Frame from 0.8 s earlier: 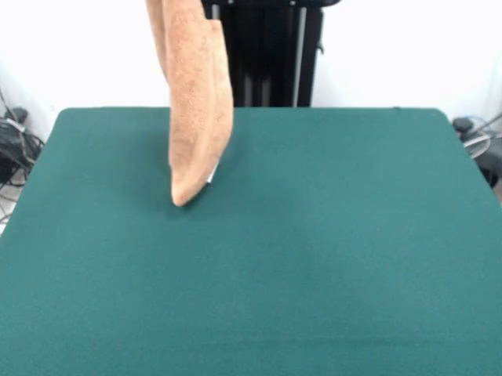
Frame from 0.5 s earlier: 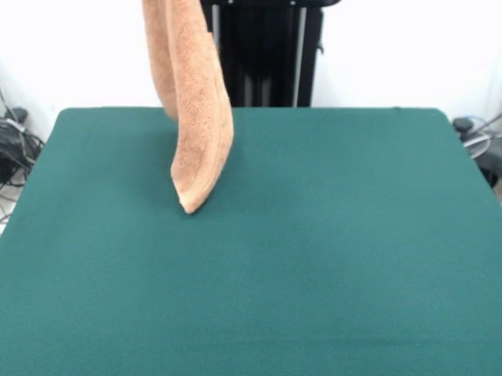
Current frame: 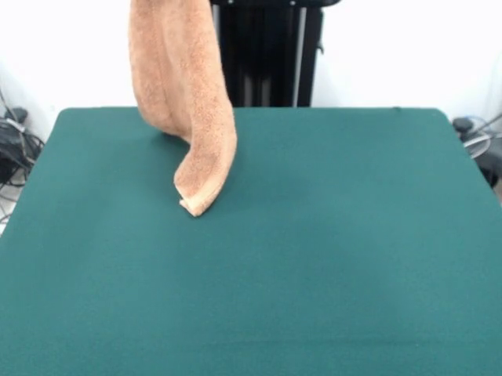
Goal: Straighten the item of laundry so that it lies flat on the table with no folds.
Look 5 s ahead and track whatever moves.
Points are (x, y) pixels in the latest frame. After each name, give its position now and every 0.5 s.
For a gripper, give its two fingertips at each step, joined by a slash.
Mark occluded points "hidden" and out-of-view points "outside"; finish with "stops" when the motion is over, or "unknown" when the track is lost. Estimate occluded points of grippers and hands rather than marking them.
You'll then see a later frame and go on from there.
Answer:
orange towel: (184, 85) (193, 89) (213, 98) (224, 104) (228, 107) (231, 108) (239, 109) (262, 112) (274, 117) (288, 126) (312, 158)
gripper: outside outside outside outside outside outside outside outside (307, 1)/(307, 1) (331, 16)/(331, 16) (360, 31)/(344, 28)

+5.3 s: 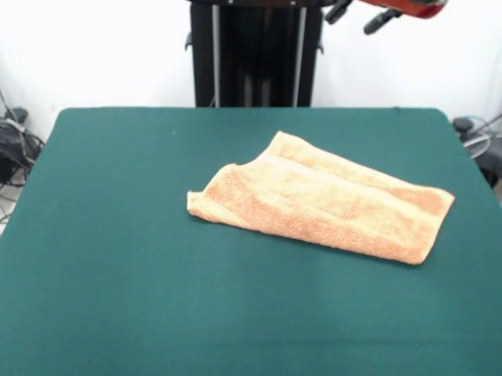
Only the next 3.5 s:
gripper: (364, 31)/(337, 24) (353, 26)/(324, 19) (292, 34)/(260, 25) (203, 33)/(166, 25) outside outside outside outside

